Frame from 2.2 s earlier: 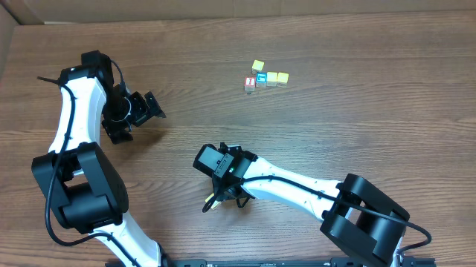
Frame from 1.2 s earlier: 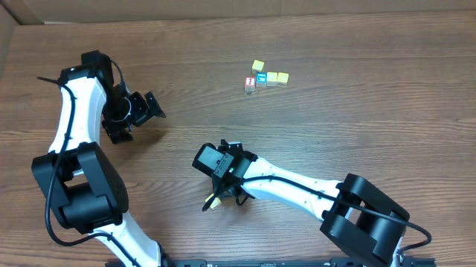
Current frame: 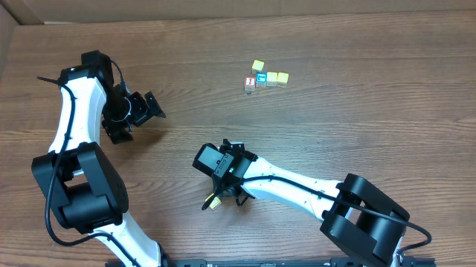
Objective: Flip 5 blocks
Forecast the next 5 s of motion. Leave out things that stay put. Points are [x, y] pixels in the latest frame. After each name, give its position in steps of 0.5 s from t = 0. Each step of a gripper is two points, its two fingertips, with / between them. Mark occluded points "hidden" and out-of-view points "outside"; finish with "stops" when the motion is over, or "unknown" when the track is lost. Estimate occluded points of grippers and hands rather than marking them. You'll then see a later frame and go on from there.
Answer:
robot's right gripper: [226, 185]/[239, 184] [225, 183]/[240, 182] [217, 171]/[235, 170] [242, 178]/[242, 178] [242, 185]/[242, 185] [240, 185]/[240, 185] [239, 184]/[239, 184] [238, 185]/[238, 185] [246, 187]/[246, 187] [212, 164]/[215, 163] [190, 193]/[198, 189]

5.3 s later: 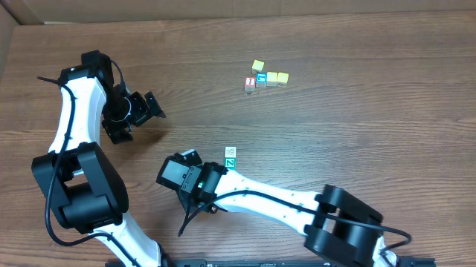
robot's right gripper: [197, 194]/[199, 193] [208, 200]/[210, 199] [214, 201]/[215, 200] [221, 191]/[221, 191] [209, 188]/[209, 188] [210, 194]/[210, 194] [211, 198]/[211, 198] [214, 199]/[214, 199] [218, 199]/[218, 199] [218, 195]/[218, 195] [220, 192]/[220, 192]

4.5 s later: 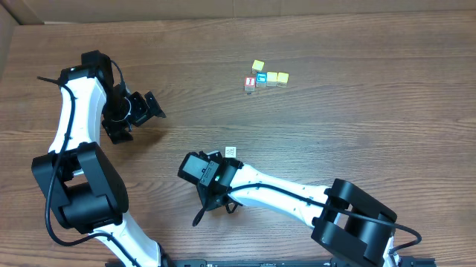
robot's left gripper: [133, 137]/[161, 116] [133, 137]/[161, 116] [133, 137]/[161, 116] [133, 137]/[161, 116] [133, 135]/[161, 115] [151, 113]/[176, 95] [201, 71]/[224, 68] [227, 84]/[227, 84] [226, 108]/[226, 108] [226, 119]/[226, 119] [233, 125]/[233, 125]
robot's right gripper: [218, 195]/[218, 195] [220, 192]/[220, 192] [221, 193]/[221, 193] [227, 175]/[227, 175] [259, 161]/[259, 161] [249, 194]/[249, 194] [236, 227]/[236, 227] [239, 238]/[239, 238] [236, 231]/[236, 231] [229, 230]/[229, 230] [227, 230]/[227, 230]

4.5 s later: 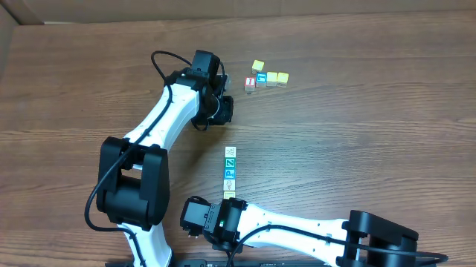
robot's left gripper: [226, 119]/[226, 119] [233, 125]/[233, 125] [232, 130]/[232, 130] [232, 132]/[232, 132] [232, 131]/[232, 131] [232, 131]/[232, 131] [233, 130]/[233, 130] [233, 130]/[233, 130] [233, 128]/[233, 128] [233, 133]/[233, 133] [232, 136]/[232, 136]
robot's right gripper: [229, 230]/[229, 230] [227, 230]/[227, 230] [229, 229]/[229, 229] [233, 218]/[233, 218] [229, 216]/[229, 216] [229, 216]/[229, 216] [229, 214]/[229, 214] [230, 211]/[230, 211] [230, 206]/[230, 206] stops

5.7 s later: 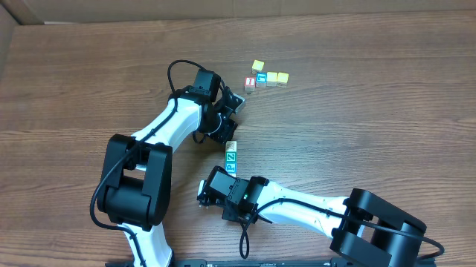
robot's left gripper: [230, 135]/[231, 135] [231, 132]/[231, 132] [202, 82]/[202, 82] [142, 96]/[164, 84] [146, 97]/[176, 81] stops
robot's right gripper: [232, 201]/[232, 201] [232, 203]/[232, 200] [224, 198]/[228, 187] [281, 128]/[313, 118] [331, 107]/[365, 112] [332, 106]/[366, 112] [332, 107]/[366, 112] [332, 107]/[366, 112] [349, 90]/[388, 94] [383, 105]/[434, 103] [387, 140]/[443, 132]

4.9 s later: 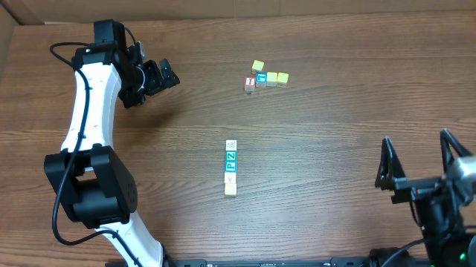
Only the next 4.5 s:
robot's left gripper: [146, 97]/[176, 81] [146, 97]/[176, 81] [146, 97]/[176, 81] [146, 97]/[176, 81] [146, 97]/[176, 81] [146, 97]/[176, 81] [146, 97]/[176, 81] [146, 97]/[176, 81] [125, 77]/[161, 61] [100, 69]/[143, 55]
robot's right gripper: [387, 138]/[442, 130] [379, 143]/[431, 135] [385, 140]/[430, 140] [367, 147]/[407, 150] [362, 149]/[405, 148] stops

